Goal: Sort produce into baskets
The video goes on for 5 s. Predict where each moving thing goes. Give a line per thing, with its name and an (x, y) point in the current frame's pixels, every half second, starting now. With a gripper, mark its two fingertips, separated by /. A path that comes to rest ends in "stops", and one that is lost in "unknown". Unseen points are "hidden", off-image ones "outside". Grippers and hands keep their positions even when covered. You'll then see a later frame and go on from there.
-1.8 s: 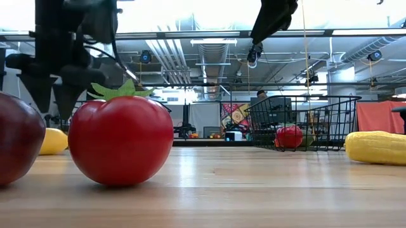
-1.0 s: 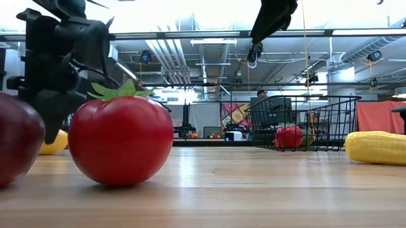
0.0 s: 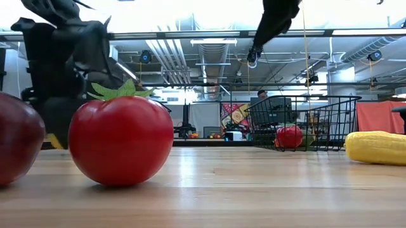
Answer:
yellow lemon: (62, 136) (148, 60) (183, 4) (185, 0) (186, 0) (187, 0) (188, 0) (221, 22) (264, 57) (307, 93) (321, 106)
robot's left gripper: (59, 141)/(66, 147) (152, 62)/(155, 57) (193, 9)/outside outside outside outside outside (174, 50)/(176, 33) (164, 62)/(168, 48) stops
robot's right gripper: (256, 44)/(256, 48) (236, 39)/(235, 47) outside outside outside outside outside outside/(213, 7) (266, 64)/(274, 65) (303, 99)/(312, 96) (311, 107)/(319, 104)

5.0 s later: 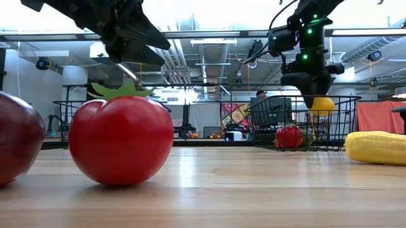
yellow lemon: (321, 106) (320, 108) (319, 108) (318, 108) (318, 113) (316, 131) (312, 138) stops
robot's left gripper: (164, 62)/(168, 48) (164, 62)/(168, 48) (164, 62)/(168, 48) (164, 62)/(168, 49) (164, 62)/(168, 49) (163, 62)/(168, 49) (163, 63)/(168, 48) (163, 38)/(160, 13) (165, 32)/(165, 6) (145, 33)/(133, 14) (102, 19)/outside
robot's right gripper: (311, 107)/(319, 104) (310, 109)/(318, 106) (309, 109)/(317, 106) (308, 109)/(317, 106) (308, 109)/(316, 106) (306, 109)/(317, 106) (304, 107)/(314, 104) (283, 77)/(292, 77) (259, 39)/(263, 46) (240, 1)/(238, 16) outside/(200, 18)

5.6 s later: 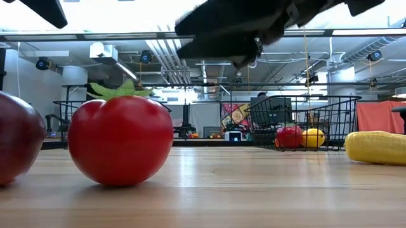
red tomato with green stem: (121, 139) (121, 139) (123, 139) (125, 139) (137, 98) (157, 30) (201, 22) (227, 34) (248, 46) (275, 79) (275, 97)
robot's left gripper: (63, 27)/(19, 4) (76, 22)/(42, 3) (73, 24)/(38, 7) (74, 25)/(38, 7) (84, 14)/outside outside outside (174, 6)/(168, 4) outside outside outside
robot's right gripper: (176, 35)/(177, 54) (139, 6)/(156, 55) (103, 101)/(138, 110) (111, 136)/(144, 131) (118, 131)/(140, 128) (155, 20)/(164, 42) (199, 2)/(202, 33) (224, 12)/(229, 42) (243, 43)/(255, 53) (271, 83)/(285, 83) (272, 111)/(284, 108)

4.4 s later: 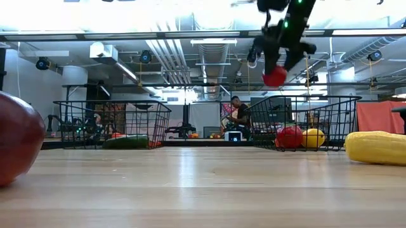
red tomato with green stem: (275, 76) (275, 93) (275, 111) (275, 119) (273, 123) (272, 124) (270, 128) (267, 135) stops
robot's left gripper: outside outside outside outside outside outside outside outside outside (154, 9)/outside (134, 30)/(125, 20)
robot's right gripper: (268, 75)/(282, 75) (273, 108)/(286, 105) (269, 114)/(282, 111) (269, 116)/(281, 113) (266, 124)/(278, 121) (266, 125)/(280, 122) (268, 123)/(283, 120) (271, 106)/(286, 105) (265, 72)/(277, 78) (282, 60)/(291, 73) (341, 54)/(344, 73)

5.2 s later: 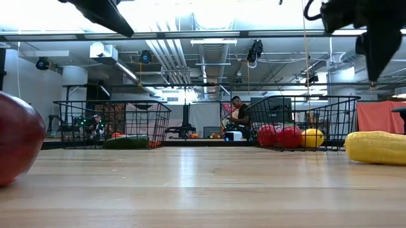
yellow corn cob: (390, 148) (390, 148) (390, 148) (390, 148) (384, 145) (337, 93) (275, 31) (242, 14) (227, 16) stops
robot's left gripper: (131, 35)/(120, 25) (139, 36)/(134, 29) (141, 34)/(139, 27) (142, 32)/(140, 25) (144, 31)/(141, 22) (149, 39)/(144, 31) (171, 4)/outside outside outside outside outside
robot's right gripper: (377, 62)/(375, 78) (394, 91)/(387, 104) outside/(400, 133) outside/(396, 152) (404, 157)/(389, 153) (334, 105)/(328, 106) (261, 12)/(259, 21) outside/(227, 7) (217, 3)/(218, 10) stops

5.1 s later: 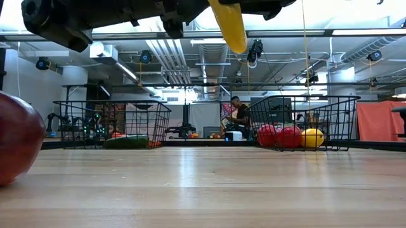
yellow corn cob: (227, 16) (223, 15) (192, 36) (155, 62) (118, 88) (110, 97) (109, 103) (108, 108) (97, 137) (93, 140) (93, 141)
robot's left gripper: outside outside (187, 17)/(192, 10) (146, 47)/(150, 46) (123, 87)/(127, 88) (129, 91)/(126, 93) (123, 106)/(119, 107) (123, 111)/(118, 113) (123, 110)/(118, 113) (134, 73)/(131, 73) (148, 37)/(147, 33)
robot's right gripper: (218, 3)/(218, 10) outside/(220, 11) outside/(239, 11) outside/(239, 15) (236, 2)/(238, 17) (236, 12)/(238, 25) (239, 17)/(241, 30) (239, 17)/(241, 30) (239, 18)/(241, 30) (247, 27)/(249, 39) (290, 35)/(288, 51)

